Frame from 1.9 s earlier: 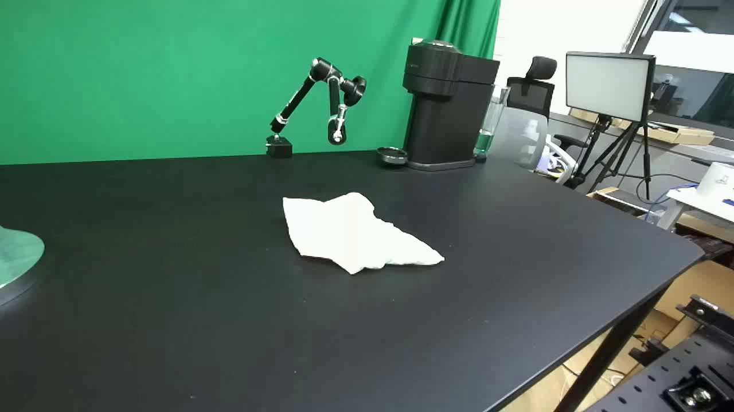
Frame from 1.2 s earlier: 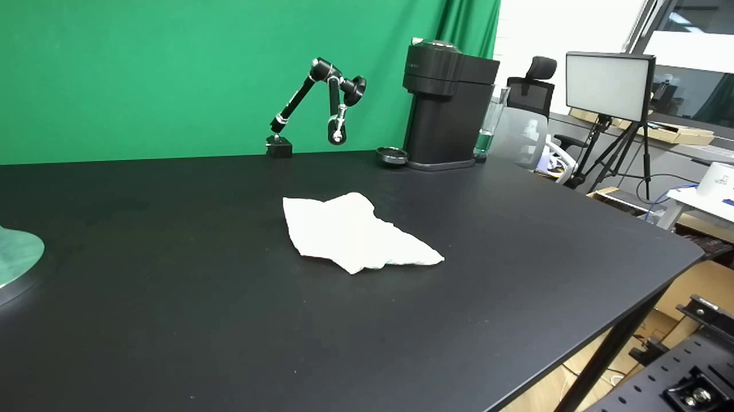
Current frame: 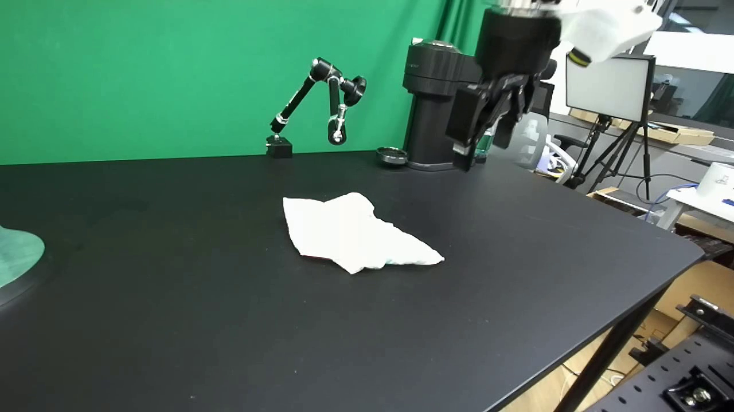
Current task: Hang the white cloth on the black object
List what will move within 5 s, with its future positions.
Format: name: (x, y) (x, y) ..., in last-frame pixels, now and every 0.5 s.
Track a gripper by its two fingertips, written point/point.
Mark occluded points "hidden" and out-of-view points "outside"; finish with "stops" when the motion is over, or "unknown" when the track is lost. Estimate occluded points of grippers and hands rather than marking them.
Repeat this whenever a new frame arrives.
white cloth: (353, 232) (353, 232) (353, 232) (353, 232) (353, 232) (353, 232) (352, 233) (344, 229) (333, 196) (323, 157) (312, 118)
gripper: (497, 145)/(463, 167) (459, 219)/(428, 247) (438, 245)/(407, 279) (438, 246)/(407, 279) (429, 225)/(396, 255) (413, 196)/(382, 224) (379, 230)/(351, 257) (357, 236)/(345, 247) (342, 224)/(340, 225) (335, 173)/(333, 175) (327, 85)/(325, 86)

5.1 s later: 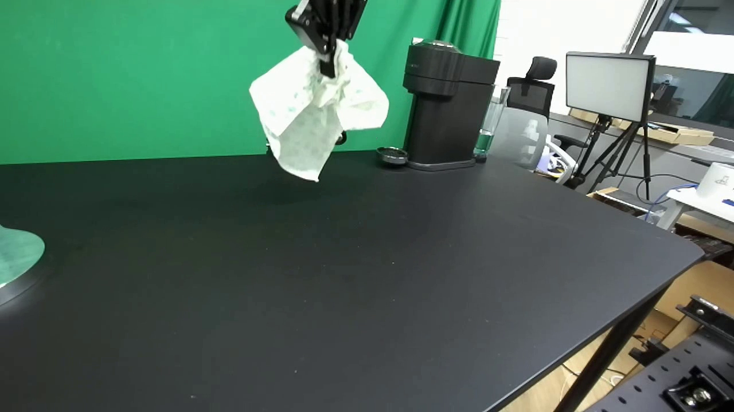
white cloth: (314, 108) (345, 78) (356, 107) (354, 122) (350, 128) (355, 152) (360, 178) stops
gripper: (330, 71)/(328, 72) (373, 47)/(371, 48) (380, 101)/(378, 102) (364, 113)/(363, 114) (360, 120)/(358, 121) (372, 137)/(358, 144) (390, 129)/(357, 145) (434, 111)/(398, 132) (468, 135)/(429, 146) (467, 137)/(428, 148) (466, 131)/(427, 141)

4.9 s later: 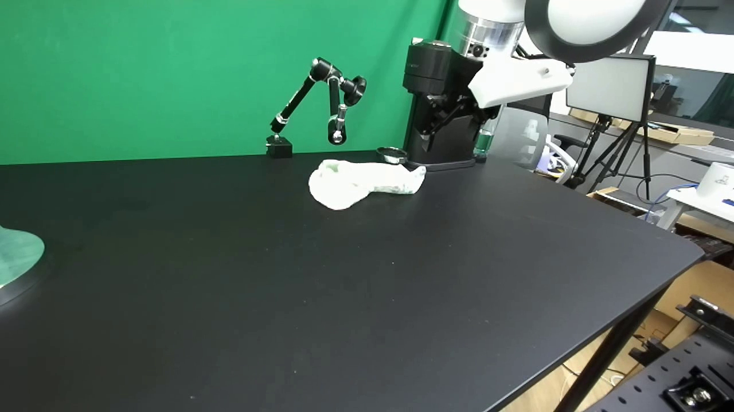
white cloth: (360, 182) (360, 182) (360, 182) (360, 182) (360, 182) (360, 182) (357, 181) (350, 174) (344, 167) stops
gripper: (467, 137)/(428, 147) (464, 123)/(425, 132) (448, 162)/(411, 172) (429, 174)/(393, 180) (422, 178)/(387, 183) (411, 188)/(394, 190) (400, 180)/(399, 181) (374, 140)/(374, 140) (339, 113)/(339, 113) (337, 110)/(336, 110) (338, 58)/(338, 58)

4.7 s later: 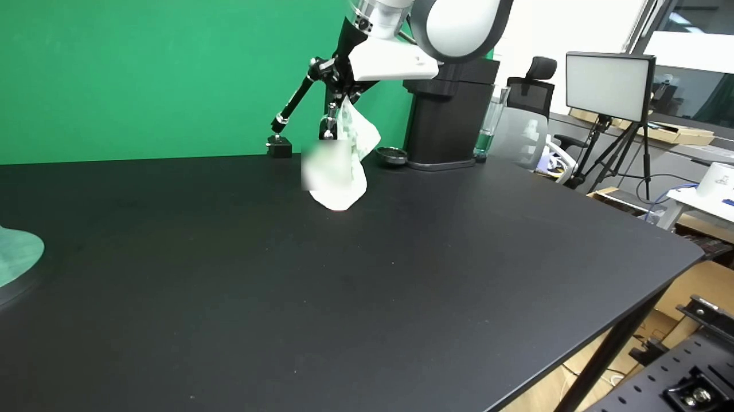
gripper: (339, 104)/(338, 104) (337, 35)/(336, 35) (320, 43)/(319, 43) (318, 96)/(317, 96) (293, 100)/(292, 100) (268, 109)/(267, 109) (270, 147)/(269, 147) (277, 169)/(268, 172) (286, 169)/(253, 184) (273, 158)/(226, 181) (262, 168)/(217, 199)

